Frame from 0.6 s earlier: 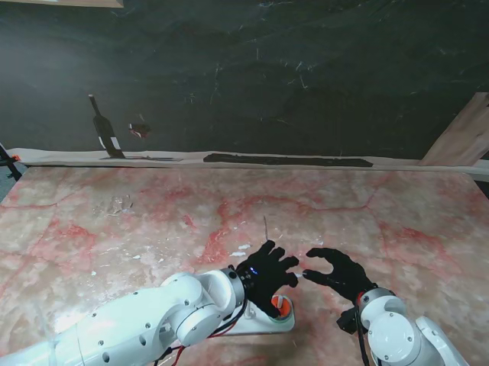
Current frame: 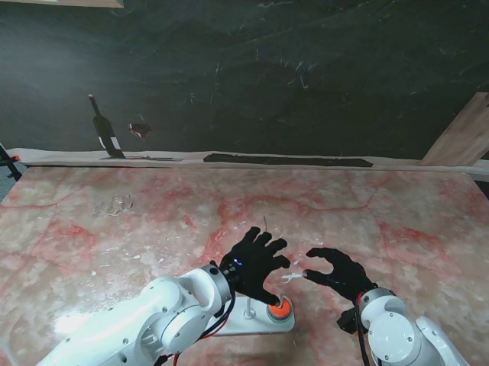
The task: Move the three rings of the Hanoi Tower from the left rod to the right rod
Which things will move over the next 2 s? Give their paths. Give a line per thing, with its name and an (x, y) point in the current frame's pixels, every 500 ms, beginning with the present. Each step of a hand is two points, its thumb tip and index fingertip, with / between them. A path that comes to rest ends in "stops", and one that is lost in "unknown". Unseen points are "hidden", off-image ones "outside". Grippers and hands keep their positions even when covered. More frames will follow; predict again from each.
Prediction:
left hand: (279, 303)/(288, 265) (234, 281)/(227, 248) (210, 281)/(202, 251) (197, 283)/(191, 254) (189, 285)/(186, 256)

